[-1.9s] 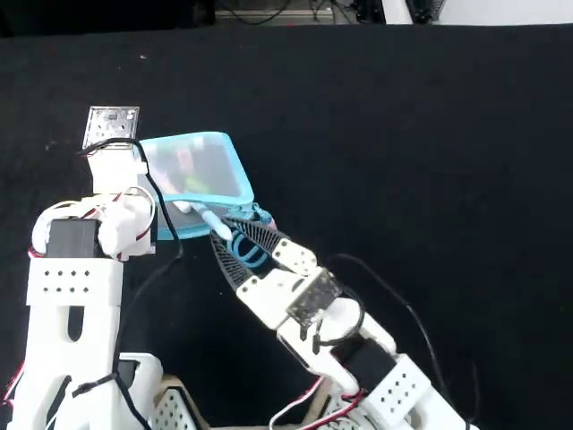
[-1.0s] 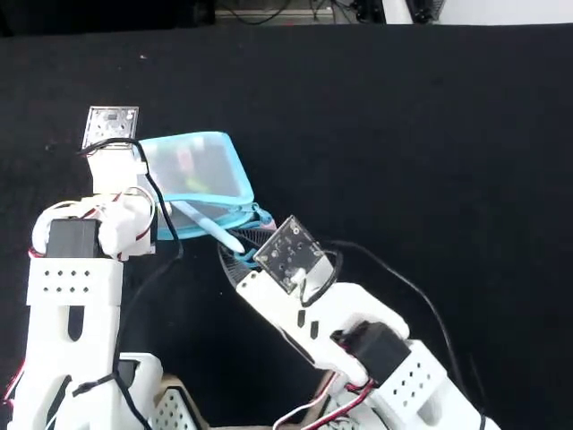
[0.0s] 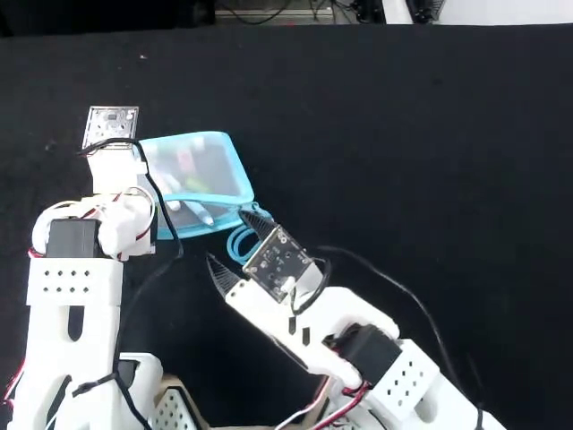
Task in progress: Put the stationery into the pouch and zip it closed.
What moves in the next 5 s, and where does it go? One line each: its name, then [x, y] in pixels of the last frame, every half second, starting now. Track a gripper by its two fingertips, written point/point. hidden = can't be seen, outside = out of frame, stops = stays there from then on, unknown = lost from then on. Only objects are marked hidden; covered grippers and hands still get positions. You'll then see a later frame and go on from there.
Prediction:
translucent blue zipper pouch: [189, 185] [189, 185] [187, 184] [189, 184] [190, 184] [190, 185] [189, 185] [190, 185] [177, 187] stops
left gripper: [131, 191]/[138, 194] [130, 191]/[137, 194] [128, 190]/[136, 194] [131, 191]/[138, 194] [133, 191]/[140, 195] [132, 191]/[139, 195] [131, 191]/[138, 194] [132, 191]/[139, 194] [116, 191]/[124, 194] stops
right gripper: [206, 252]/[239, 211] [195, 230]/[200, 220] [191, 222]/[196, 215] [209, 205]/[215, 200] [207, 212]/[212, 207] [220, 212]/[225, 207] [235, 217]/[241, 212] [244, 228]/[251, 223] [244, 230]/[252, 225] [237, 221]/[263, 202] [235, 224]/[264, 197]

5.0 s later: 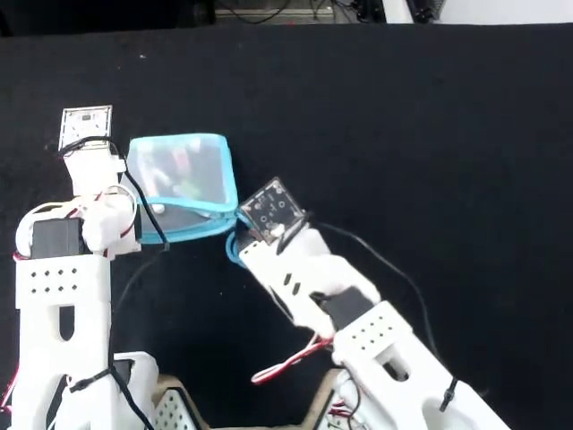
translucent blue zipper pouch: [177, 187] [177, 187] [177, 187] [180, 186] [183, 185] [185, 185] [184, 180] [186, 171] [189, 159] [190, 153] [185, 164]
light blue pen: [182, 193] [182, 193] [182, 193] [185, 191] [188, 188] [190, 186] [190, 182] hidden hidden hidden hidden
left gripper: [116, 190]/[123, 193] [116, 190]/[123, 193] [116, 190]/[123, 193] [119, 188]/[126, 192] [122, 187]/[129, 191] [124, 177]/[131, 180] [124, 159]/[133, 160] [129, 150]/[142, 150] [136, 146]/[155, 147] [134, 148]/[162, 151] [123, 184]/[158, 193]
right gripper: [235, 224]/[264, 197] [235, 228]/[260, 190] [244, 227]/[255, 217] [252, 215]/[263, 206] [261, 204]/[271, 196] [259, 196]/[268, 189] [243, 192]/[252, 185] [226, 192]/[235, 185] [210, 195]/[218, 187] [195, 196]/[204, 187] [191, 192]/[199, 184]

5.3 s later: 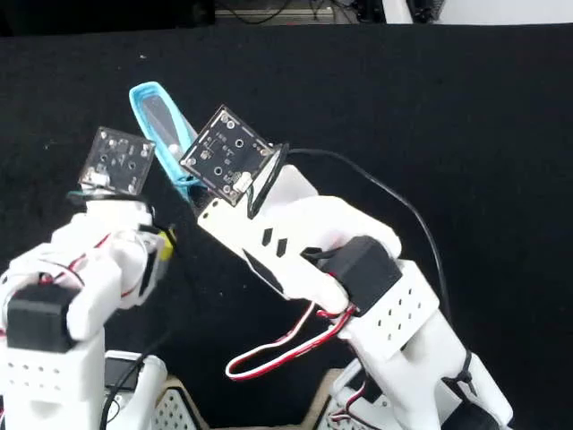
translucent blue zipper pouch: [186, 164] [197, 163] [197, 163] [197, 163] [198, 160] [198, 158] [199, 157] [199, 157] [199, 158] [201, 160] [203, 162]
left gripper: [139, 218]/[172, 229] [149, 216]/[207, 219] [169, 218]/[224, 228] [188, 219]/[242, 237] [164, 212]/[219, 225] [140, 205]/[196, 212] [152, 207]/[208, 221] [174, 202]/[223, 221] [179, 194]/[214, 210] [172, 198]/[190, 205] [172, 203]/[184, 207]
right gripper: [189, 190]/[198, 183] [202, 176]/[211, 168] [202, 175]/[211, 168] [202, 175]/[211, 168] [203, 175]/[212, 168] [205, 176]/[213, 169] [205, 176]/[213, 169] [205, 176]/[213, 169] [205, 178]/[214, 171] [206, 183]/[215, 175] [206, 183]/[216, 175]

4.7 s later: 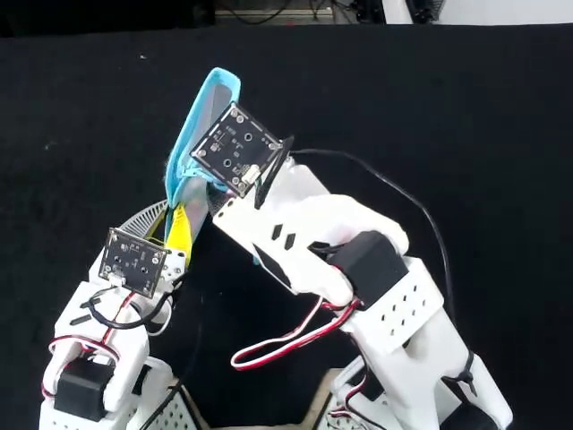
translucent blue zipper pouch: [201, 161] [204, 163] [205, 163] [205, 163] [205, 163] [204, 163] [203, 163] [204, 164] [208, 165] [209, 165] [246, 164]
left gripper: [169, 200]/[181, 203] [175, 205]/[185, 209] [175, 205]/[186, 210] [175, 205]/[186, 210] [175, 205]/[186, 210] [174, 205]/[186, 209] [174, 205]/[184, 209] [174, 206]/[185, 210] [177, 209]/[187, 213] [178, 209]/[188, 213] [176, 213]/[183, 215]
right gripper: [207, 185]/[216, 176] [205, 183]/[216, 175] [211, 177]/[235, 150] [199, 191]/[222, 163] [194, 188]/[219, 162] [191, 187]/[215, 163] [190, 186]/[209, 164] [197, 178]/[207, 166] [224, 142]/[234, 132] [228, 125]/[238, 116] [270, 93]/[281, 85]

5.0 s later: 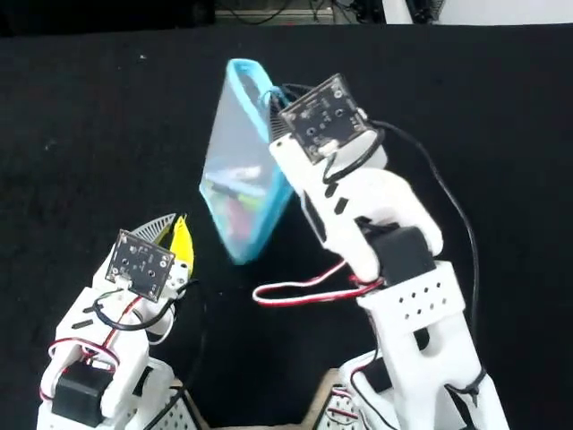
translucent blue zipper pouch: [246, 164] [232, 168] [217, 173] [199, 178] [186, 181] [190, 175] [190, 177] [189, 181] stops
left gripper: [176, 213]/[183, 215] [176, 213]/[195, 219] [175, 212]/[207, 221] [172, 206]/[219, 216] [169, 202]/[219, 209] [166, 203]/[184, 202] [167, 205]/[183, 207] [165, 210]/[182, 211] [169, 213]/[186, 216] stops
right gripper: [270, 93]/[281, 85] [233, 116]/[243, 107] [203, 134]/[213, 125] [207, 138]/[215, 130] [211, 147]/[221, 136] [211, 177]/[231, 151] [186, 203]/[214, 169] [187, 189]/[211, 158] [190, 184]/[212, 154] [192, 185]/[214, 155] [188, 180]/[207, 151]

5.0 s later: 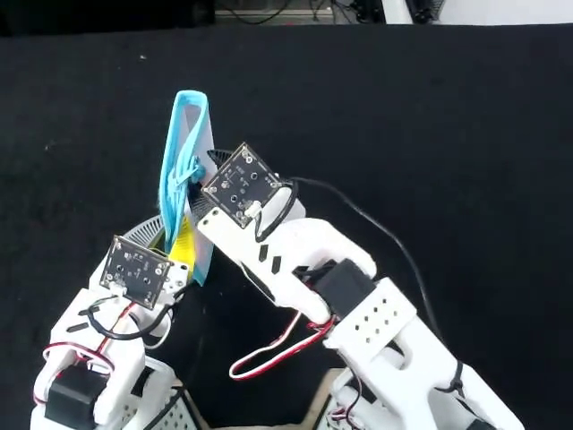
translucent blue zipper pouch: [188, 185] [196, 184] [199, 184] [202, 185] [202, 188] [201, 193] [202, 192] [199, 190] stops
left gripper: [168, 213]/[185, 216] [177, 212]/[192, 219] [179, 211]/[194, 219] [180, 212]/[194, 222] [178, 216]/[191, 227] [177, 222]/[191, 235] [176, 212]/[204, 226] [174, 209]/[199, 218] [172, 209]/[190, 213] stops
right gripper: [188, 180]/[207, 151] [210, 168]/[222, 145] [223, 147]/[235, 126] [242, 123]/[257, 104] [254, 106]/[271, 87] [257, 109]/[274, 90] [257, 112]/[274, 93] [255, 115]/[272, 96] [254, 121]/[271, 103] [257, 136]/[275, 118] [260, 151]/[279, 133]

